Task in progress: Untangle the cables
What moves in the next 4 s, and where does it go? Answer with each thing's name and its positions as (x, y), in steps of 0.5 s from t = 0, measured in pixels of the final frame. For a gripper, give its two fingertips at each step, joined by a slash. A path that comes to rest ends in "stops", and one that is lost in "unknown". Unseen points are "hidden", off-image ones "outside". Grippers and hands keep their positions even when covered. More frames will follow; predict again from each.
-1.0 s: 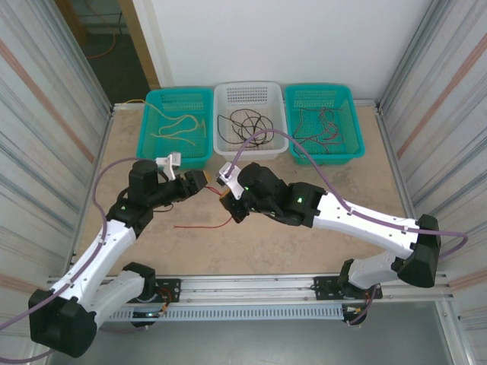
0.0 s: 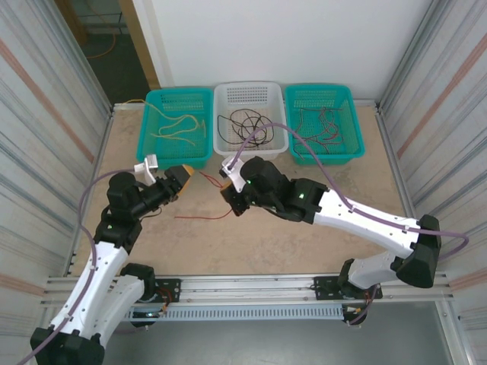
red cable: (215, 202) (242, 147) (287, 100) (308, 112) (314, 131) stops
robot's left gripper: (189, 179)/(193, 171) (189, 184)/(194, 176) (189, 188)/(195, 181) (188, 185)/(194, 179) (171, 172)/(184, 167) (134, 179)/(163, 175) (131, 180)/(158, 176) (130, 175)/(156, 171) (146, 176)/(171, 176)
robot's right gripper: (223, 189)/(224, 189) (250, 138)/(250, 138) (308, 84)/(309, 84) (321, 83)/(332, 85) (320, 99)/(339, 103) (325, 146)/(352, 154) (332, 173)/(358, 180) (329, 173)/(354, 177) (327, 168)/(352, 171)

